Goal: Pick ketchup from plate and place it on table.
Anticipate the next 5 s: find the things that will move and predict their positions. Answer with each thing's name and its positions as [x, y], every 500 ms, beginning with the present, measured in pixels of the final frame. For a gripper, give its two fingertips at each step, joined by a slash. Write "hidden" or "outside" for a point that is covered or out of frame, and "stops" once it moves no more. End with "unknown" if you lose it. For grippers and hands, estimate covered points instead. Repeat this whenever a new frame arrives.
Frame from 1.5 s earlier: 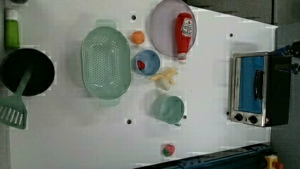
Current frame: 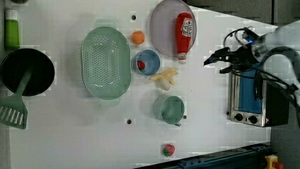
red ketchup bottle: [184, 35] [184, 35] [184, 35] [184, 35] [184, 35] [187, 33] [209, 40] [273, 39] [262, 70] [218, 92] [206, 93]
black robot gripper: [204, 64]/[220, 72] [196, 53]/[211, 59] [188, 47]/[203, 52] [181, 42]/[195, 44] [173, 36]/[187, 36] [177, 33]/[190, 34] [198, 40]/[212, 40] [258, 36]/[274, 37] [250, 67]/[265, 70] [207, 91]/[220, 93] [197, 91]/[210, 93]

